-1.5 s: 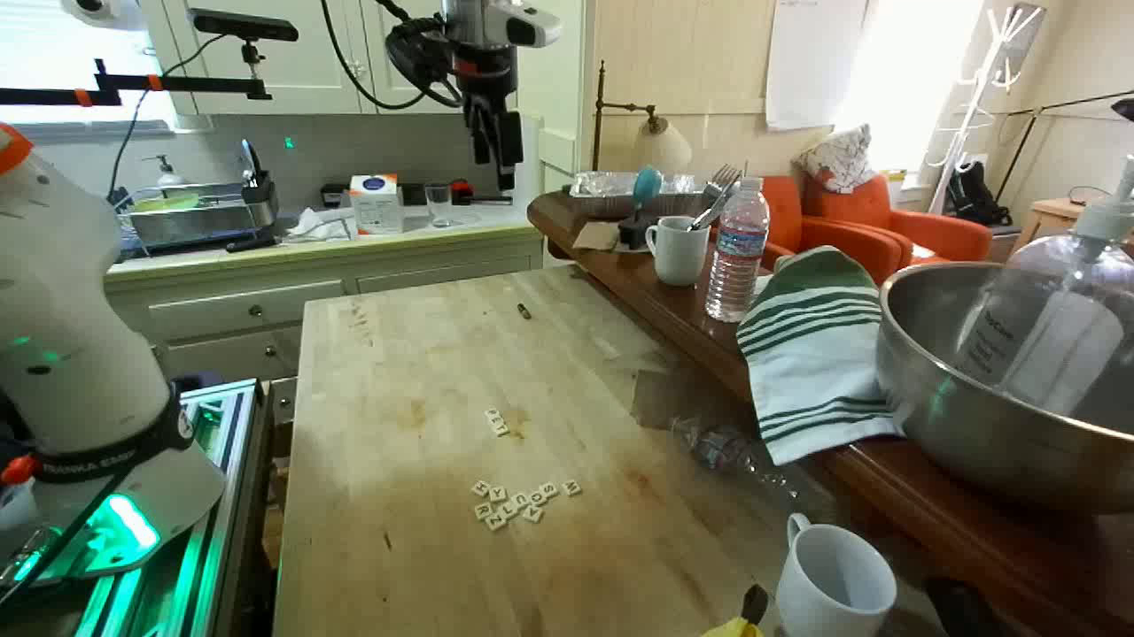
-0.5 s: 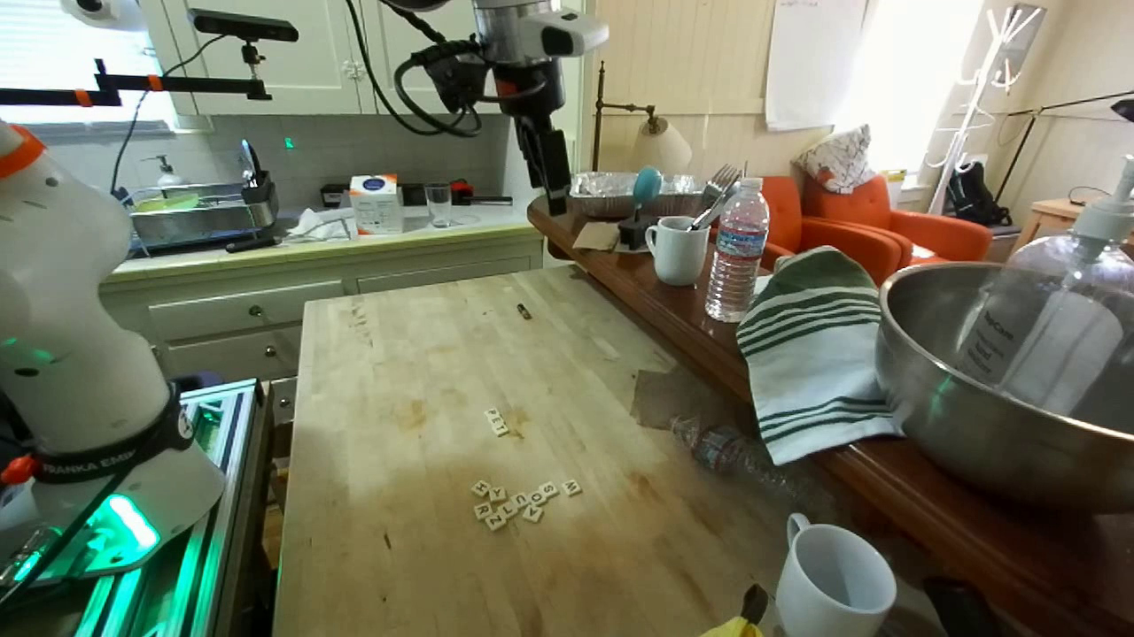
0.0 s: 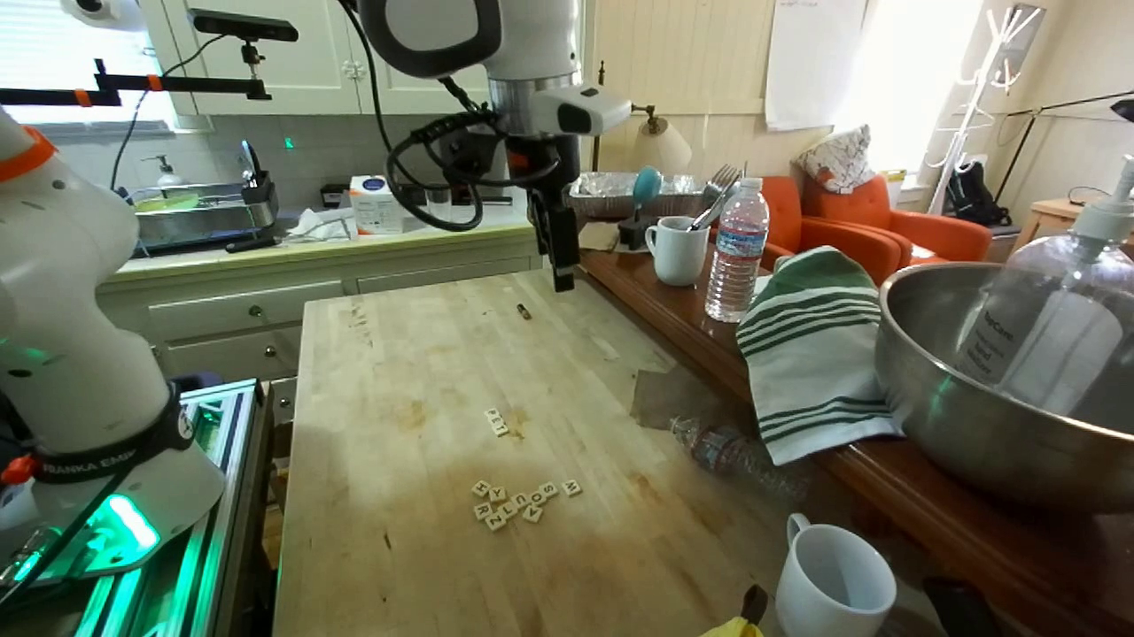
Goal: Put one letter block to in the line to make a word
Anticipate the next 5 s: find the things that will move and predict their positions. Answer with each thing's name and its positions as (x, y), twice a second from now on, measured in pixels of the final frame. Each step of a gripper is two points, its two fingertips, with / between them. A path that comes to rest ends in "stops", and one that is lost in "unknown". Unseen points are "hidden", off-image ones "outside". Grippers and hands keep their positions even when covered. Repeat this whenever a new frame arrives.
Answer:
gripper: (565, 290)/(548, 256) (559, 333)/(540, 294) (559, 337)/(540, 298) (555, 413)/(533, 370) (533, 452)/(521, 431) (537, 468)/(536, 468) (535, 485)/(535, 485) (533, 489)/(533, 488) (544, 480)/(544, 480) stops

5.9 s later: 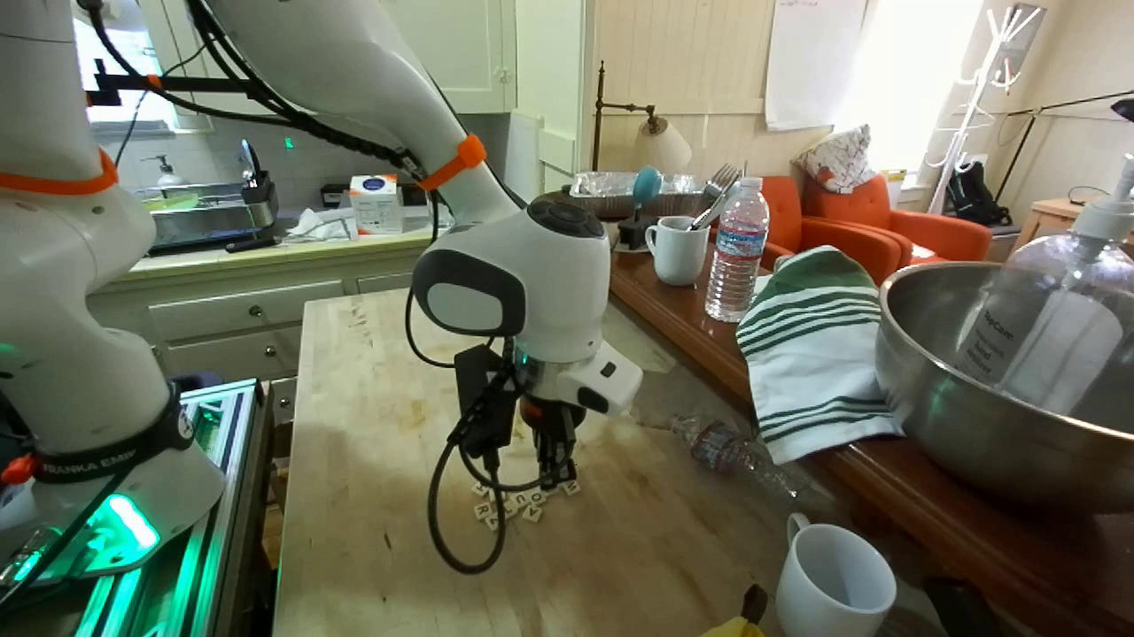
cream letter tile: (549, 488) (545, 486) (540, 481) (533, 476) (526, 470) (520, 464) stops
gripper: (547, 487)/(546, 486) (545, 484)/(544, 484) (537, 479)/(537, 478) (529, 471)/(529, 470) (518, 462)/(518, 462) (522, 443)/(521, 443) (519, 439)/(519, 438) (522, 442)/(522, 442) (521, 461)/(521, 460) stops

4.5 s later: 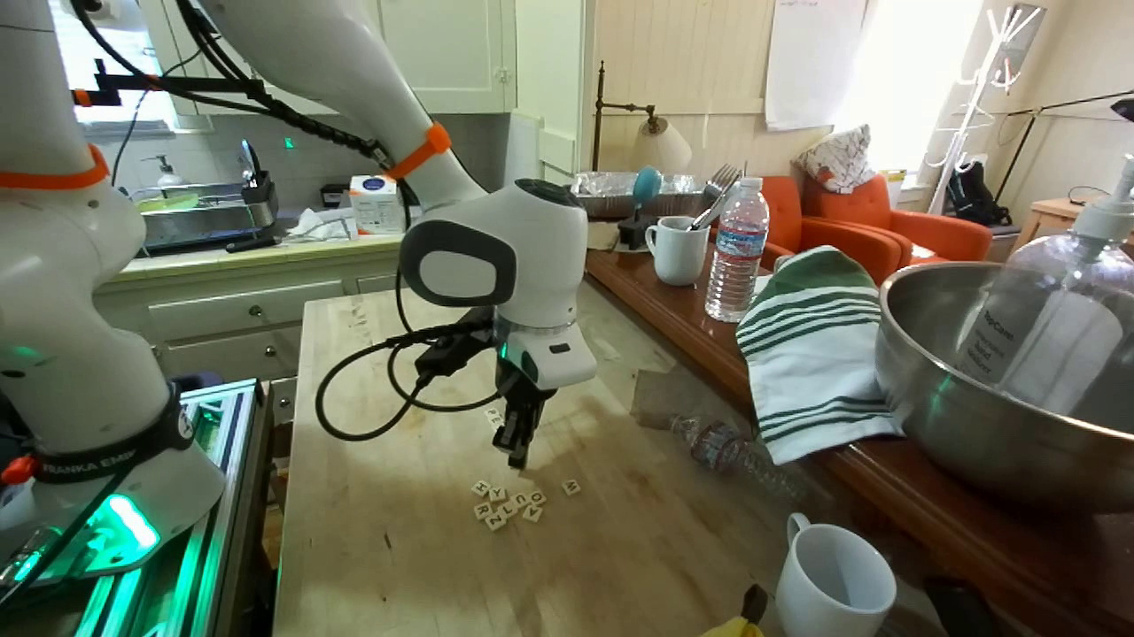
gripper: (517, 466)/(517, 465) (519, 466)/(519, 466) (523, 463)/(524, 463) (523, 464)/(523, 463) (521, 462)/(521, 461) (514, 455)/(513, 455) (517, 445)/(517, 445) (527, 428)/(527, 427) (513, 435)/(513, 434) (510, 442)/(510, 441) (509, 457)/(509, 457)

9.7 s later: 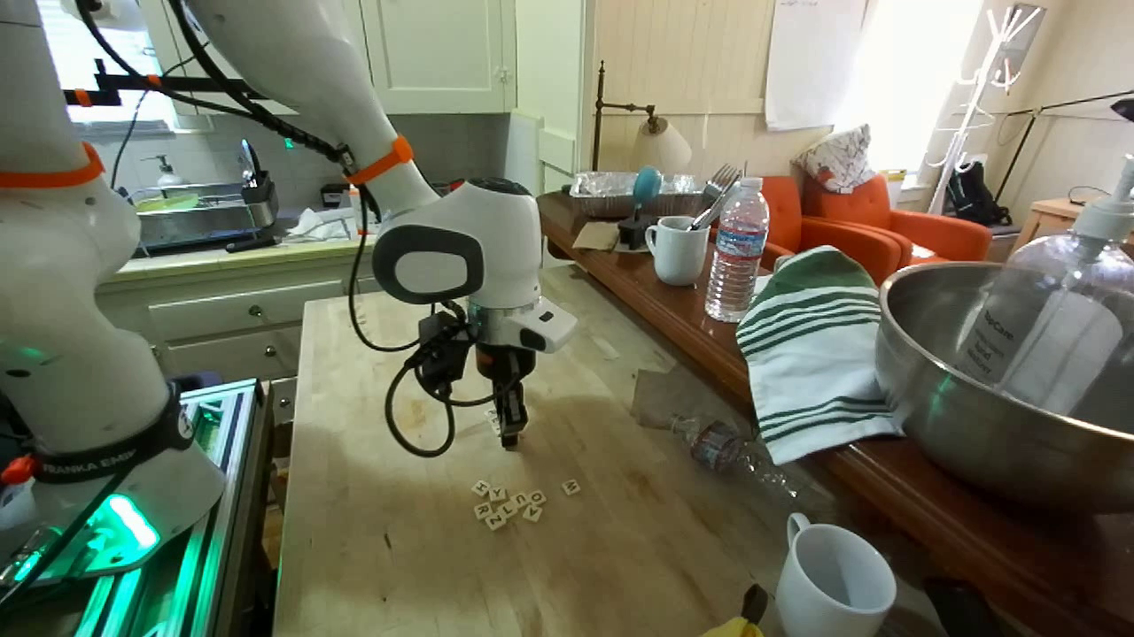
gripper: (509, 443)/(509, 443) (508, 441)/(507, 441) (505, 439)/(505, 439) (504, 436)/(504, 436) (506, 431)/(506, 430) (505, 423)/(505, 423) (495, 415)/(493, 411) (491, 413)/(478, 389) (487, 409)/(468, 375) (487, 403)/(466, 370) (483, 398)/(462, 365)

